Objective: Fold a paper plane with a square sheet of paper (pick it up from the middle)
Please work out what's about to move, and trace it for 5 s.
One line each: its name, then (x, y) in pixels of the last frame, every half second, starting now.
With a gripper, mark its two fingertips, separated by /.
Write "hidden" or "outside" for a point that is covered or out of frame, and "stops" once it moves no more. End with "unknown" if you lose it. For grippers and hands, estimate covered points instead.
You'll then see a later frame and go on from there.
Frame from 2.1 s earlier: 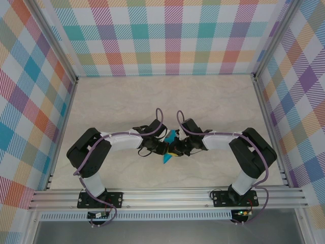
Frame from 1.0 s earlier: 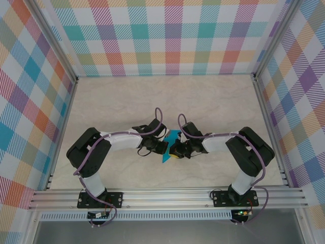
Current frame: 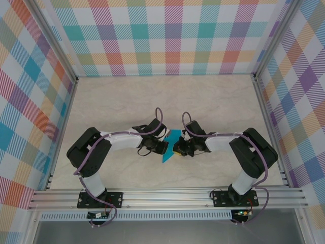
robot's right gripper: (173, 151)/(174, 151) (175, 148)/(176, 148) (176, 147)/(177, 148) (178, 147)/(178, 147) (171, 147)/(172, 147) (169, 153)/(169, 153) (169, 154)/(169, 154) (167, 157)/(167, 157) (165, 158)/(165, 158) (165, 159)/(165, 159) (163, 161)/(163, 161)

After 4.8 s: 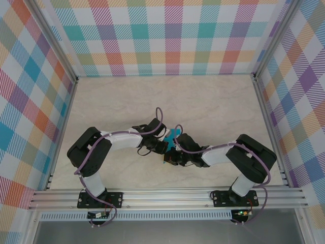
robot's left gripper: (165, 151)/(165, 151) (165, 151)/(165, 151) (165, 151)/(165, 151) (165, 151)/(165, 151) (165, 151)/(165, 151) (158, 146)/(165, 149) (163, 148)/(165, 148) (166, 155)/(167, 155) stops
robot's right gripper: (163, 160)/(163, 160) (163, 160)/(163, 161) (162, 162)/(162, 162) (174, 148)/(174, 149) (172, 151)/(173, 151) (173, 151)/(173, 151) (173, 151)/(173, 151) (172, 151)/(172, 151) (175, 146)/(175, 146) stops

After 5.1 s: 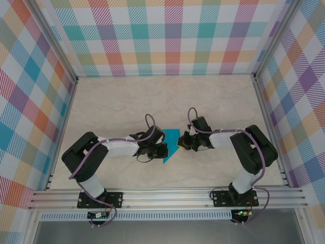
robot's left gripper: (166, 155)/(166, 155) (166, 155)/(166, 155) (165, 155)/(165, 155) (163, 156)/(165, 156) (167, 156)/(169, 155) (164, 162)/(166, 162) (160, 161)/(162, 160) (164, 150)/(165, 150) stops
robot's right gripper: (178, 145)/(178, 145) (181, 143)/(181, 143) (176, 142)/(176, 142) (172, 150)/(172, 150) (172, 150)/(172, 150) (172, 150)/(172, 150) (172, 149)/(172, 149) (175, 143)/(179, 145) (176, 146)/(180, 148) stops

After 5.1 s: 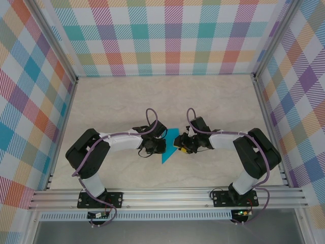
robot's left gripper: (161, 150)/(163, 150) (161, 150)/(162, 150) (159, 147)/(163, 147) (159, 151)/(165, 151) (161, 154)/(168, 155) (164, 153)/(172, 155) (165, 155)/(172, 157) (165, 155)/(171, 156) (165, 155)/(169, 156) (166, 155)/(167, 155) (165, 155)/(165, 155)
robot's right gripper: (174, 145)/(179, 149) (172, 145)/(175, 147) (173, 146)/(175, 148) (173, 146)/(175, 147) (172, 145)/(174, 146) (172, 145)/(173, 146) (172, 145)/(173, 146) (172, 145)/(173, 146) (172, 145)/(173, 146) (172, 145)/(173, 146) (174, 141)/(178, 142)

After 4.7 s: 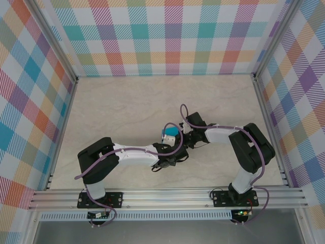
robot's left gripper: (166, 155)/(167, 155) (164, 155)/(164, 155) (161, 154)/(162, 154) (163, 152)/(164, 152) (162, 152)/(166, 152) (160, 153)/(169, 155) (160, 153)/(168, 155) (160, 154)/(166, 155) (162, 154)/(165, 155) stops
robot's right gripper: (172, 145)/(173, 146) (177, 135)/(182, 138) (174, 141)/(177, 143) (169, 143)/(173, 145) (163, 138)/(170, 141) (165, 141)/(169, 143) (166, 142)/(169, 143) (166, 142)/(169, 143) (166, 142)/(169, 143) (167, 142)/(171, 144) (173, 138)/(177, 139)

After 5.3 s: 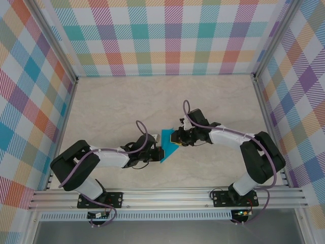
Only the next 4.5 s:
robot's right gripper: (170, 141)/(173, 142) (165, 142)/(166, 142) stops

